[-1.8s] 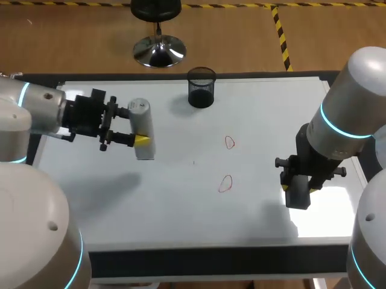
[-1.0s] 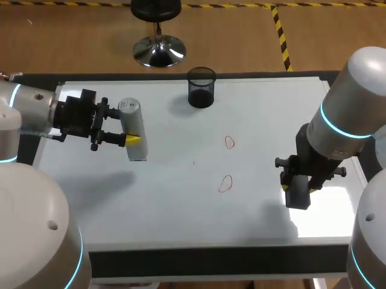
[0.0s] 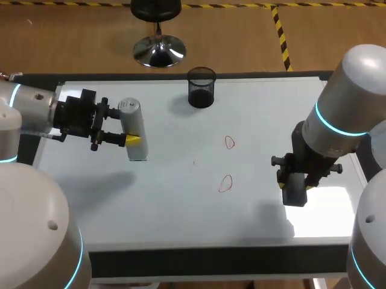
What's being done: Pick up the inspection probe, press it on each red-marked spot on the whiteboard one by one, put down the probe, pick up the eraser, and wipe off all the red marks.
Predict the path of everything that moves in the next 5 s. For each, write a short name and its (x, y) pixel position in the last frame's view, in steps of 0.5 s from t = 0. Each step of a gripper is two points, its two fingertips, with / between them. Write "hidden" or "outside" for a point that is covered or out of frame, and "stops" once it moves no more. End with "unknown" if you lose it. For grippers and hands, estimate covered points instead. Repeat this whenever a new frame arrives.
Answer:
black whiteboard eraser: (295, 189) (274, 181) (253, 180) (235, 178) (220, 178) (212, 182) (204, 186) (204, 188) (217, 188) (232, 187) (241, 181)
robot's right gripper: (282, 186)/(300, 189) (263, 179)/(281, 182) (242, 178)/(260, 180) (223, 178)/(240, 180) (210, 179)/(227, 181) (199, 181)/(216, 183) (193, 186)/(210, 187) (194, 188)/(211, 190) (206, 189)/(222, 193) (223, 188)/(239, 192) (235, 183)/(252, 187)

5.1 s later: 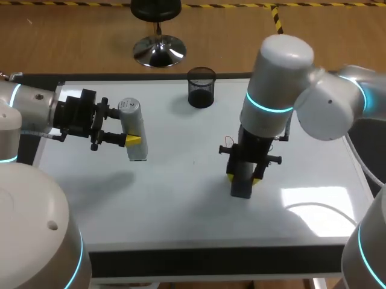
silver cylindrical inspection probe: (133, 129) (133, 129) (133, 129) (133, 129) (133, 129) (133, 129) (133, 129) (133, 129) (133, 129) (134, 129) (144, 129)
black whiteboard eraser: (242, 180) (224, 177) (218, 179) (225, 180) (241, 180) (262, 177) (284, 166) (294, 162) stops
robot's left gripper: (142, 122)/(141, 137) (143, 122)/(141, 137) (143, 122)/(141, 137) (142, 122)/(141, 137) (142, 122)/(141, 137) (143, 122)/(141, 137) (143, 122)/(141, 137) (143, 122)/(141, 137) (143, 122)/(141, 137) (142, 122)/(141, 137) (150, 122)/(149, 137)
robot's right gripper: (233, 181)/(249, 184) (214, 179)/(230, 181) (204, 182)/(221, 183) (213, 183)/(229, 185) (231, 184)/(247, 188) (253, 179)/(269, 182) (272, 169)/(288, 171) (284, 164)/(301, 166) stops

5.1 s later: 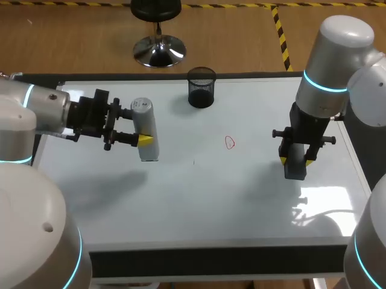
silver cylindrical inspection probe: (145, 129) (168, 126) (190, 124) (205, 121) (220, 117) (228, 116) (232, 117) stops
robot's left gripper: (154, 122)/(152, 137) (177, 119)/(175, 134) (198, 118)/(196, 132) (213, 113)/(212, 127) (228, 110)/(227, 124) (236, 110)/(235, 123) (240, 111)/(239, 123) stops

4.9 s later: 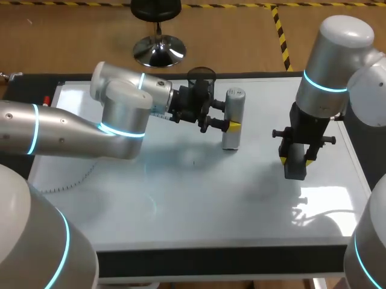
silver cylindrical inspection probe: (233, 119) (233, 120) (233, 120) (233, 120) (233, 120) (234, 118) (236, 113) (234, 105) (218, 93) (193, 86) (170, 83)
robot's left gripper: (240, 113)/(241, 125) (240, 114)/(240, 126) (240, 114)/(240, 126) (240, 114)/(240, 126) (240, 114)/(240, 126) (242, 113)/(241, 125) (246, 105)/(245, 117) (245, 98)/(244, 111) (225, 87)/(225, 99) (200, 78)/(200, 90) (177, 72)/(176, 85)

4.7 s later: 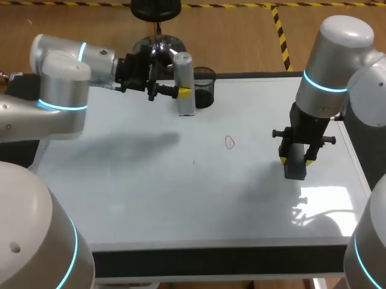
silver cylindrical inspection probe: (185, 84) (162, 82) (142, 78) (131, 75) (128, 75) stops
black whiteboard eraser: (295, 162) (295, 162) (295, 162) (295, 162) (295, 162) (294, 157) (292, 150) (282, 141) (264, 138) (250, 134) (237, 131)
robot's left gripper: (192, 77)/(191, 89) (169, 73)/(168, 85) (149, 71)/(148, 83) (137, 67)/(136, 80) stops
robot's right gripper: (284, 164)/(301, 166) (284, 164)/(301, 166) (284, 164)/(301, 166) (284, 164)/(301, 166) (284, 164)/(301, 166) (285, 162)/(302, 164) (289, 155)/(304, 158) (272, 146)/(288, 148) (255, 143)/(271, 145) (241, 140)/(257, 141) (226, 136)/(242, 136)

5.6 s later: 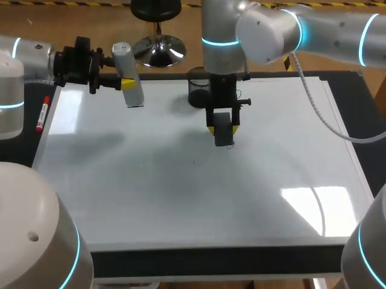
black whiteboard eraser: (223, 129) (215, 132) (207, 135) (207, 137) (222, 136) (235, 135) (233, 136) (217, 135) (215, 135) (224, 138) (233, 140)
robot's right gripper: (215, 135)/(231, 135) (215, 135)/(230, 134) (200, 141)/(215, 139) (199, 143)/(214, 141) (214, 142)/(229, 142) (233, 142)/(249, 143) (224, 139)/(239, 139) (206, 138)/(221, 136) (206, 140)/(221, 138) (216, 143)/(232, 142) (231, 148)/(247, 148)

